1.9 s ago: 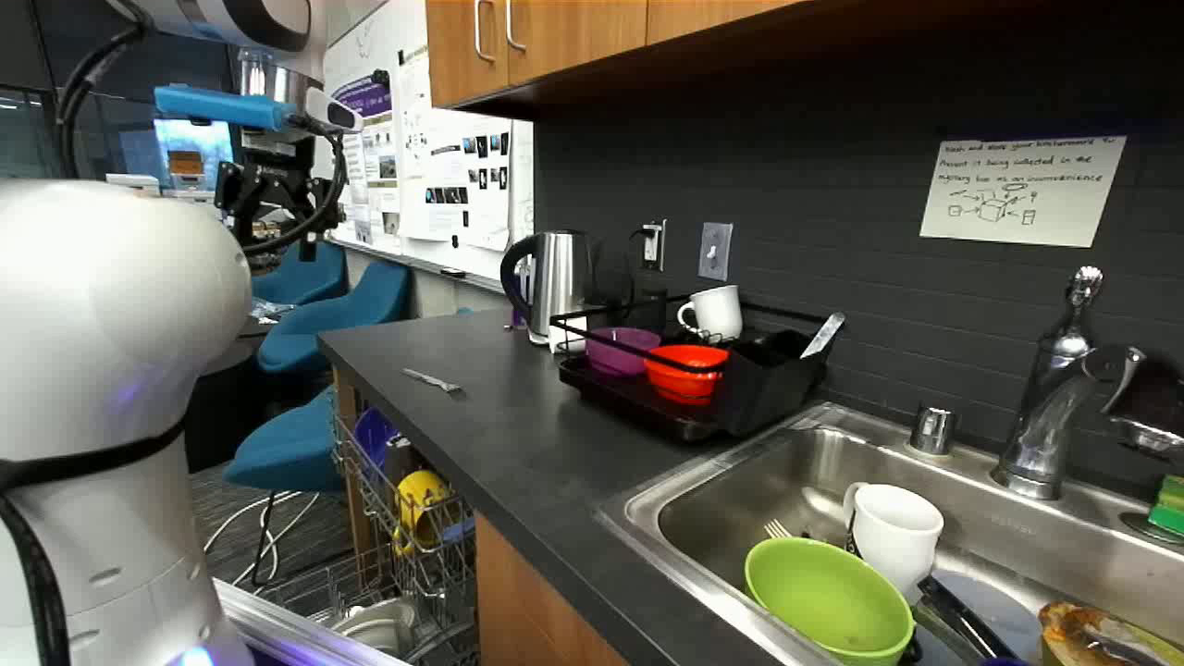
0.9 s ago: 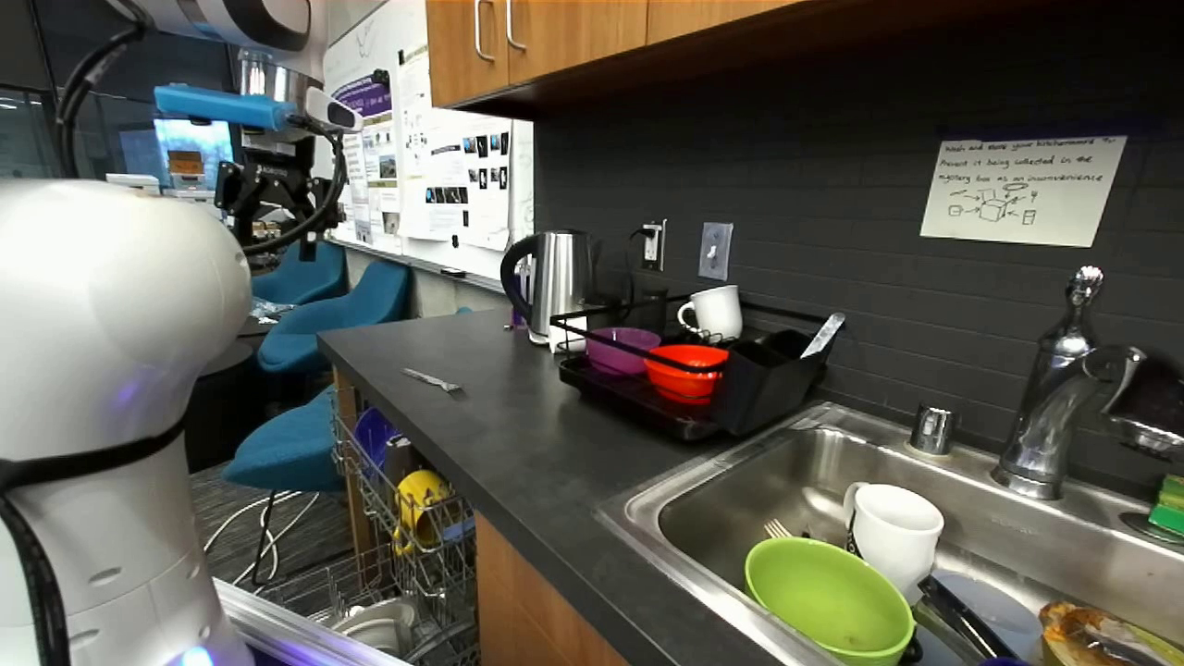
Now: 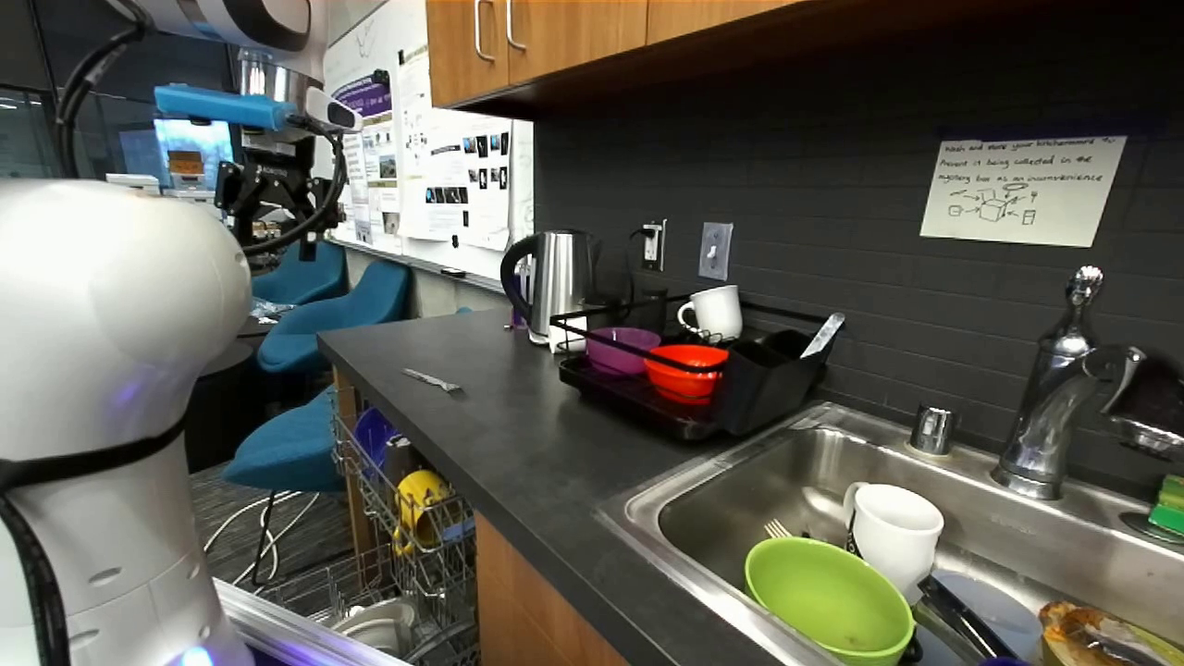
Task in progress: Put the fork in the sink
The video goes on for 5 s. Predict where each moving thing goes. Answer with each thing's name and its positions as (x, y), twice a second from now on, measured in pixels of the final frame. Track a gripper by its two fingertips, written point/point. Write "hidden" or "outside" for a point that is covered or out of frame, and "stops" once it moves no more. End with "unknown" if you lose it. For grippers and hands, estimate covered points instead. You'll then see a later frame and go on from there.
gripper: (308, 264)/(248, 251) (308, 264)/(248, 251) (318, 271)/(260, 260) (358, 285)/(304, 278) (381, 320)/(335, 312) (408, 349)/(372, 337) (430, 356)/(400, 343) (436, 374)/(410, 358) (451, 385)/(427, 367) (453, 385)/(427, 368) (463, 393)/(433, 379)

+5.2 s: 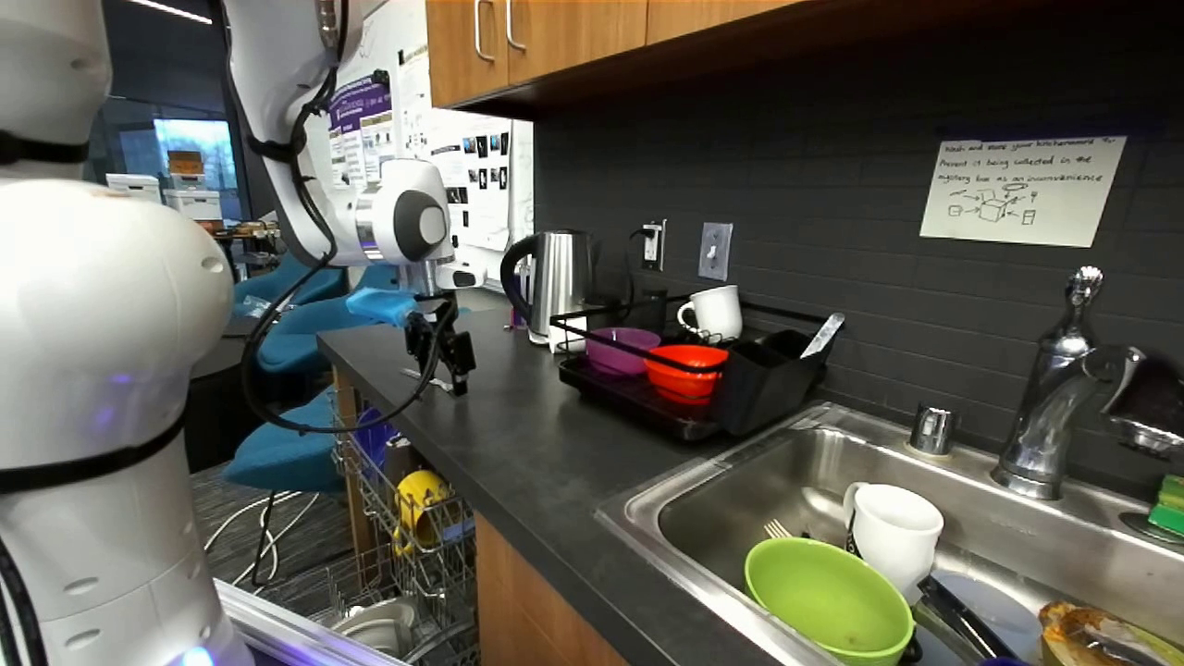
silver fork: (431, 381) (431, 381) (431, 381) (429, 380) (423, 375) (422, 369) (427, 350) (436, 327) (441, 304) (477, 272) (517, 256)
gripper: (461, 395)/(431, 382) (466, 386)/(433, 376) (475, 384)/(439, 379) (469, 386)/(441, 382) (462, 384)/(451, 382) (459, 373)/(452, 371) (449, 326)/(447, 325) (443, 296)/(442, 296) (434, 277)/(433, 276) (465, 234)/(465, 234) (495, 200)/(495, 200)

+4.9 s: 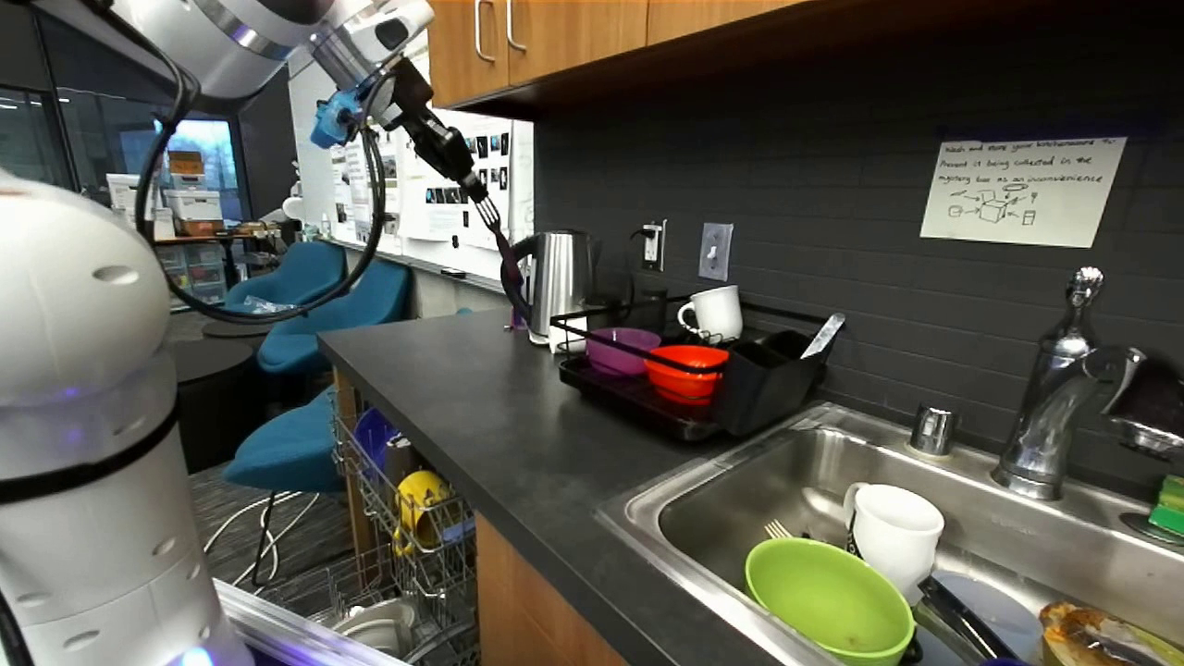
silver fork: (503, 248) (555, 278) (617, 312) (680, 354) (718, 400) (755, 440) (788, 468) (763, 452) (733, 444) (720, 453) hidden
gripper: (485, 202)/(485, 202) (532, 226)/(532, 226) (603, 262)/(603, 262) (677, 300)/(677, 300) (705, 369)/(705, 368) (763, 386)/(763, 385) (790, 402)/(790, 401) (783, 408)/(783, 407) (730, 390)/(729, 390) (710, 401)/(710, 400) (717, 411)/(712, 404)

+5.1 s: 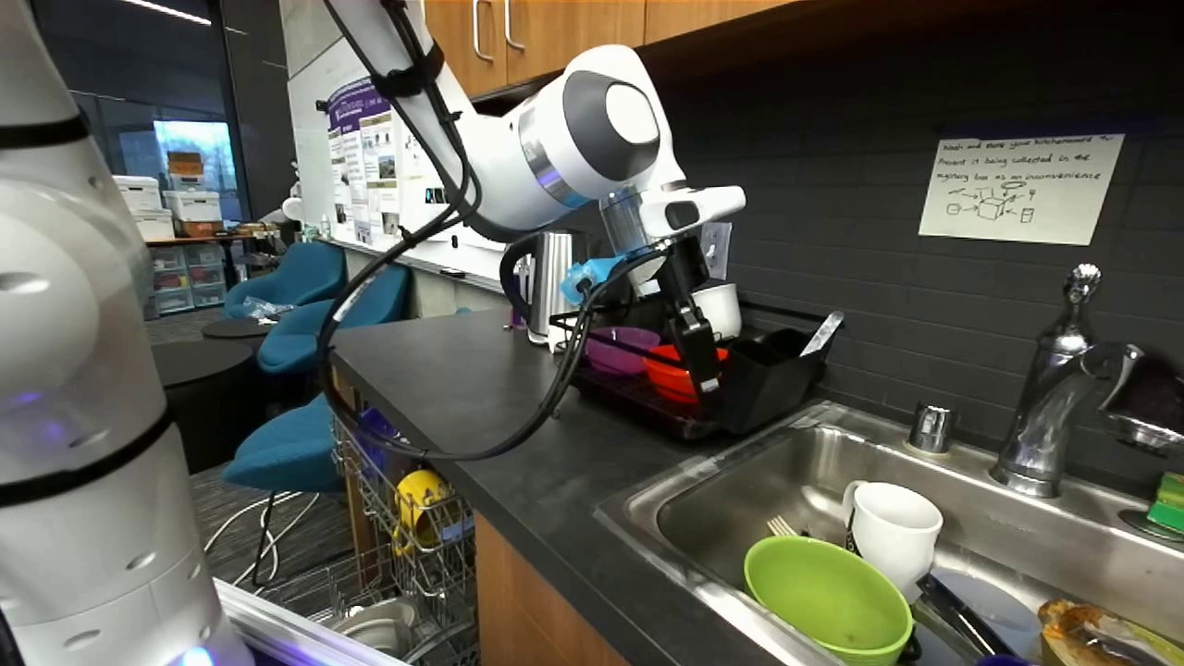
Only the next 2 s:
black dish rack: (690, 366) (675, 359) (668, 358) stops
gripper: (719, 412)/(711, 403) (677, 399)/(662, 379) (568, 343)/(545, 320) (513, 314)/(481, 294) (420, 285)/(377, 269)

